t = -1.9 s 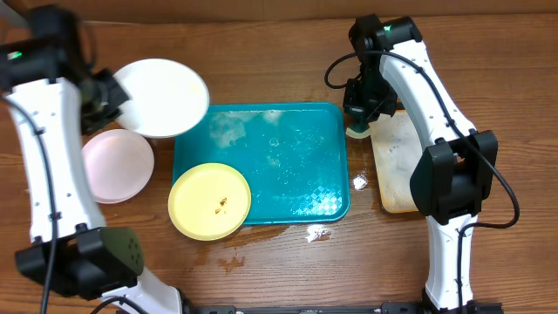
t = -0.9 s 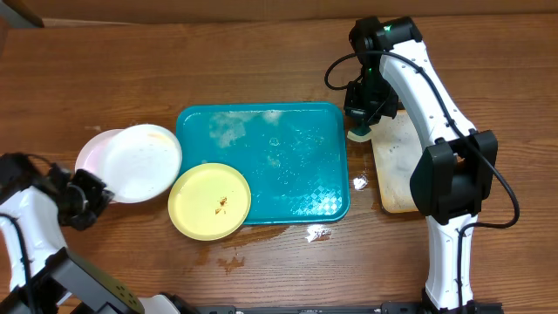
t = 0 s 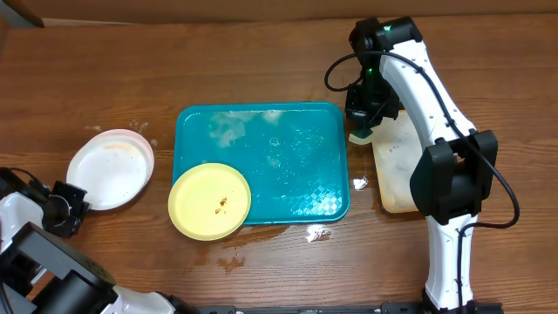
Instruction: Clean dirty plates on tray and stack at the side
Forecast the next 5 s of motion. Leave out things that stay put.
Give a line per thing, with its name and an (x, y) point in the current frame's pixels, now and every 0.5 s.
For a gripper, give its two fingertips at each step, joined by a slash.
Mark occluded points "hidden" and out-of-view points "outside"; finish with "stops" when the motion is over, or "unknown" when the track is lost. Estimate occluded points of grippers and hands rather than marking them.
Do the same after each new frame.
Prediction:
yellow plate: (209, 201) (209, 201) (209, 201) (209, 201) (209, 201) (209, 201) (209, 201) (209, 201) (209, 201) (214, 196) (221, 189)
green and yellow sponge: (361, 134) (361, 134) (369, 134) (389, 134) (404, 137) (400, 152) (399, 155) stops
robot's left gripper: (86, 207)/(86, 207) (90, 197)/(94, 188) (119, 186)/(130, 167) (148, 162)/(167, 146) (193, 160)/(218, 154) (213, 181)/(240, 180) (197, 191)/(225, 188) (187, 188)/(214, 180) (170, 193)/(191, 183) (161, 200)/(183, 190) (174, 199)/(178, 197)
robot's right gripper: (363, 129)/(364, 129) (364, 129)/(364, 129) (364, 129)/(364, 129) (386, 127)/(387, 127) (406, 133)/(407, 133) (402, 151)/(402, 152) (401, 152)/(402, 152) stops

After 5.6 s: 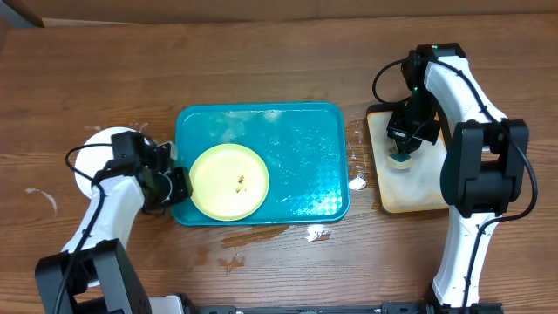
yellow plate: (228, 181) (248, 175) (251, 176) (255, 177) (258, 178) stops
green and yellow sponge: (400, 158) (399, 157) (399, 157) (399, 157) (394, 153) (387, 151) (393, 150) (411, 140) (367, 142) (309, 148) (287, 167)
robot's left gripper: (190, 189)/(190, 189) (205, 179)/(209, 179) (210, 182)/(221, 180) (218, 181)/(218, 181) (221, 182)/(224, 182) stops
robot's right gripper: (402, 156)/(403, 156) (402, 155)/(402, 155) (402, 154)/(402, 155) (402, 155)/(402, 155) (392, 147)/(393, 147) (384, 156)/(384, 156) (382, 149)/(382, 149) (409, 131)/(410, 131) (387, 138)/(388, 138) (307, 152)/(307, 152) (285, 171)/(285, 171)

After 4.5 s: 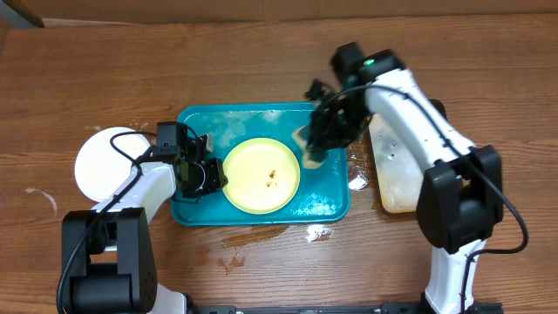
yellow plate: (261, 175) (261, 175) (276, 180) (276, 179) (275, 179) (275, 180) (274, 181) (276, 180) stops
green and yellow sponge: (309, 148) (287, 167) (277, 188) (296, 181) (293, 182) (290, 184) (261, 181) (299, 183) (278, 178) (284, 195) (302, 183)
robot's left gripper: (224, 182)/(224, 182) (224, 182)/(224, 182) (238, 183)/(238, 183) (238, 184)/(238, 184) (238, 183)/(238, 183) (237, 186)/(237, 186) stops
robot's right gripper: (307, 152)/(307, 152) (285, 171)/(285, 171) (277, 183)/(277, 183) (296, 170)/(297, 170) (283, 187)/(283, 187) (288, 175)/(288, 175) (262, 177)/(262, 177) (306, 178)/(306, 178) (275, 173)/(275, 173) (290, 194)/(290, 194) (307, 173)/(307, 173)

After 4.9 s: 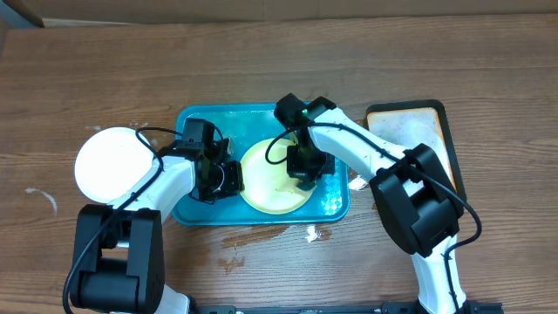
yellow plate: (277, 176) (275, 176) (272, 175) (271, 173) (258, 166) (231, 152) (208, 138) (186, 123) (177, 122) (190, 145) (192, 141)
green and yellow sponge: (305, 185) (292, 176) (291, 159) (316, 137) (353, 125) (384, 127) (383, 137) (383, 147) (383, 153) stops
robot's left gripper: (240, 188)/(240, 188) (236, 188)/(236, 188) (234, 185)/(234, 185) (233, 175)/(233, 175) (218, 177)/(219, 177) (187, 143)/(188, 143) (177, 137)/(177, 137) (157, 128)/(157, 128) (157, 120)/(157, 120) (177, 136)/(177, 136) (176, 138)/(176, 138)
robot's right gripper: (309, 178)/(309, 178) (286, 158)/(286, 158) (294, 155)/(294, 155) (307, 124)/(308, 124) (365, 118)/(365, 118) (391, 126)/(391, 126) (388, 147)/(388, 147) stops

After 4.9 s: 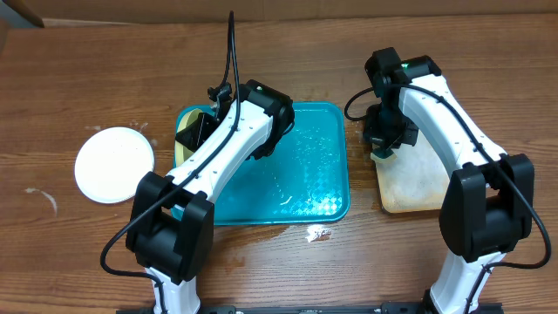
yellow plate: (194, 147) (187, 115) (192, 101) (207, 103) (214, 103) (216, 103) (208, 99) (205, 102) (194, 102) (184, 102) (169, 106)
robot's left gripper: (177, 138)/(177, 138) (169, 111)/(169, 111) (174, 101)/(174, 101) (188, 101)/(188, 101) (197, 98)/(197, 98) (196, 96)/(196, 96) (188, 91)/(188, 91) (187, 103)/(188, 103) (236, 116)/(236, 116) (178, 115)/(178, 115) (125, 118)/(125, 118)

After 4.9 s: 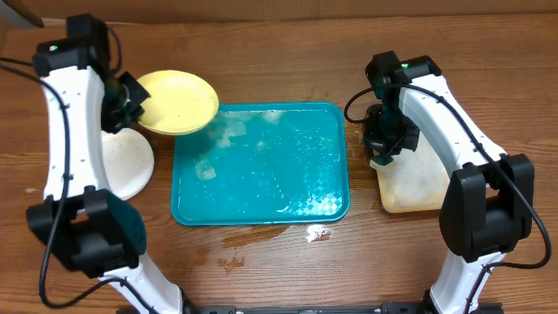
yellow plate: (175, 102) (146, 124) (117, 146) (118, 157) (112, 162) (113, 163) (115, 162) (118, 159) stops
green and yellow sponge: (382, 160) (382, 162) (382, 163) (382, 164) (383, 165) (382, 164) (387, 162) (401, 161) (415, 159) (418, 160) (420, 171)
robot's left gripper: (134, 119)/(134, 119) (118, 165)/(119, 165) (92, 181)/(92, 180) (88, 192)/(89, 192) (93, 197)/(93, 197) (90, 202)/(95, 190) (97, 202)/(107, 174) (159, 158)/(181, 143) (215, 161)/(245, 156) stops
robot's right gripper: (386, 154)/(386, 154) (385, 156)/(385, 156) (385, 157)/(386, 157) (386, 160)/(387, 160) (386, 160)/(387, 160) (386, 158)/(386, 159) (385, 156)/(385, 156) (407, 156)/(407, 156) (425, 154)/(425, 154) (417, 153)/(420, 154) (399, 149)/(428, 160)

